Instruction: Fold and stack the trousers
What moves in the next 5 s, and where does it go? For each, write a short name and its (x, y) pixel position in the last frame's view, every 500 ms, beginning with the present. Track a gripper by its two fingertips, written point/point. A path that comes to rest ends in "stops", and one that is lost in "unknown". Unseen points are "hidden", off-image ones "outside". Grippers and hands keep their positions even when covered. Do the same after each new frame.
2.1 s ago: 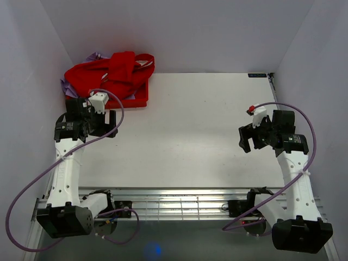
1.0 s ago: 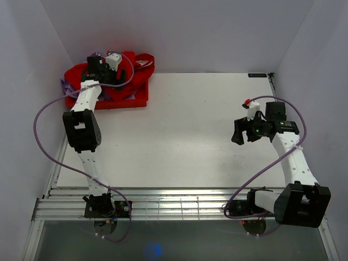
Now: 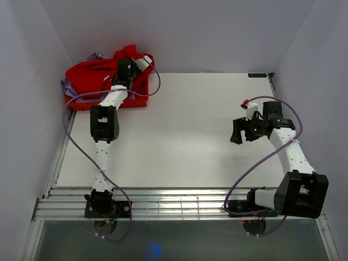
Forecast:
red trousers: (114, 74) (119, 63) (146, 63) (181, 122) (188, 143) (187, 139) (186, 139) (192, 138) (201, 131) stops
robot's left gripper: (135, 67)/(135, 67) (122, 36)/(122, 36) outside (189, 114)/(189, 114) (191, 115)/(201, 129) (159, 123)/(169, 135) (157, 137)/(163, 148) (150, 141)/(156, 152) (156, 136)/(162, 149) (149, 129)/(156, 139) (152, 132)/(159, 141)
robot's right gripper: (231, 140)/(245, 135) (231, 136)/(245, 131) (232, 130)/(247, 125) (258, 117)/(274, 116) (246, 124)/(258, 123) (218, 131)/(227, 122) (217, 135)/(227, 126) (228, 121)/(228, 121) (241, 111)/(242, 110) (245, 112)/(245, 112) (246, 111)/(247, 111)

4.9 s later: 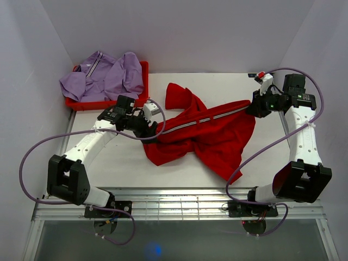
red trousers: (203, 130) (202, 130) (202, 130) (202, 130) (202, 130) (195, 132) (188, 134) (205, 89) (205, 77) (195, 116) (182, 114)
robot's left gripper: (151, 132)/(158, 141) (157, 127)/(162, 133) (164, 130)/(164, 130) (163, 130)/(164, 131) (165, 132)/(167, 134) (154, 109)/(154, 109) (154, 110)/(154, 110) (175, 59)/(175, 59) (143, 56)/(143, 56) (142, 129)/(142, 129) (119, 90)/(119, 90)
robot's right gripper: (246, 111)/(247, 111) (246, 111)/(247, 111) (247, 110)/(247, 110) (247, 110)/(247, 110) (246, 110)/(247, 110) (248, 121)/(249, 121) (244, 126)/(245, 126) (258, 58)/(258, 58) (266, 73)/(267, 73) (225, 136)/(225, 136) (213, 126)/(214, 125)

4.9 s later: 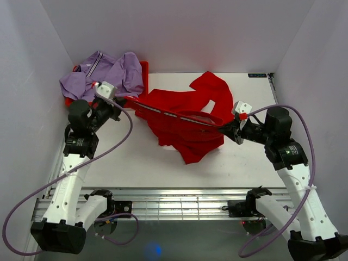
red trousers: (188, 116) (154, 106) (164, 106) (205, 121) (214, 127) (215, 126) (214, 123) (213, 123) (210, 122) stops
robot's left gripper: (125, 98)/(125, 98) (71, 48)/(71, 48) (148, 35)/(148, 35) (199, 64)/(204, 67) (165, 85)/(177, 95) (166, 148)/(174, 155) (191, 165)/(197, 175) (206, 168)/(210, 175) (185, 144)/(185, 144) (192, 102)/(192, 103) (171, 130)/(179, 136)
robot's right gripper: (218, 128)/(218, 127) (167, 126)/(167, 126) (231, 102)/(232, 102) (252, 118)/(253, 118) (258, 118)/(258, 118) (259, 113)/(259, 112) (257, 95)/(257, 95) (256, 92)/(257, 92) (257, 87)/(258, 87) (262, 85)/(263, 85) (264, 89)/(264, 89)

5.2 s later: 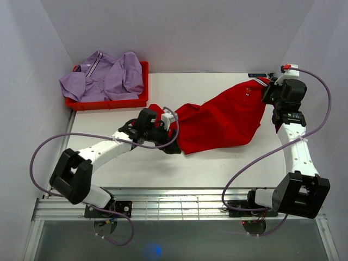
red trousers: (212, 120) (210, 120) (210, 120) (210, 120) (209, 120) (199, 114) (200, 123) (204, 128) stops
robot's left gripper: (173, 146)/(181, 151) (179, 147)/(188, 150) (182, 144)/(189, 144) (177, 144)/(185, 144) (184, 137)/(186, 137) (154, 110)/(154, 110) (213, 135)/(216, 137) (188, 139)/(196, 147) (184, 156)/(196, 158) (192, 150)/(200, 149) (176, 135)/(176, 135)
robot's right gripper: (265, 89)/(265, 89) (265, 90)/(265, 90) (264, 90)/(264, 90) (263, 90)/(264, 90) (262, 92)/(262, 92) (254, 93)/(254, 93) (254, 106)/(254, 106) (258, 109)/(259, 109) stops

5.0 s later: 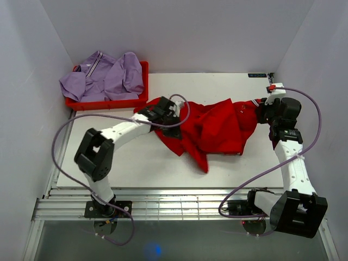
red trousers: (204, 128) (185, 127) (173, 142) (177, 133) (180, 145) (179, 147) (179, 148) (175, 156) (178, 157) (179, 163) (179, 163)
robot's left gripper: (181, 138)/(181, 138) (103, 135)/(103, 135) (84, 156)/(84, 156) (82, 158)/(82, 158) (78, 154)/(89, 159) (123, 105)/(133, 113) (156, 97)/(165, 102) (170, 108)/(170, 108) (132, 126)/(132, 126) (130, 148)/(136, 165) (167, 111)/(175, 122)
robot's right gripper: (257, 109)/(257, 109) (261, 117)/(261, 116) (264, 121)/(264, 120) (263, 119)/(263, 119) (256, 165)/(270, 155) (251, 109)/(266, 100) (232, 124)/(240, 117) (239, 144)/(239, 144) (240, 146)/(240, 146) (240, 152)/(246, 145) (239, 125)/(250, 115)

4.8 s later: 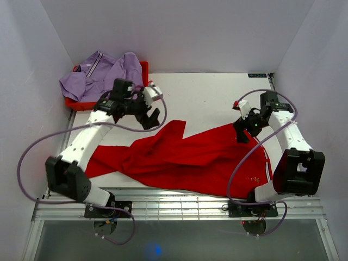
red trousers: (179, 163) (179, 163) (182, 160) (196, 151) (199, 140) (198, 132) (196, 135) (195, 136) (194, 136) (190, 137) (186, 143)
robot's left gripper: (152, 109)/(160, 123) (170, 118)/(178, 128) (157, 112)/(157, 112) (89, 105)/(89, 105) (79, 110)/(79, 110) (78, 96)/(79, 96) (64, 126)/(80, 119) (78, 151)/(86, 145) (79, 153)/(83, 149) (69, 144)/(69, 144) (58, 164)/(58, 164)
robot's right gripper: (238, 141)/(247, 131) (236, 124)/(246, 116) (231, 130)/(233, 127) (257, 115)/(257, 115) (262, 111)/(262, 111) (265, 103)/(265, 103) (261, 110)/(276, 102) (257, 151)/(269, 144) (257, 152)/(268, 147) (259, 150)/(270, 146) (259, 149)/(270, 145)

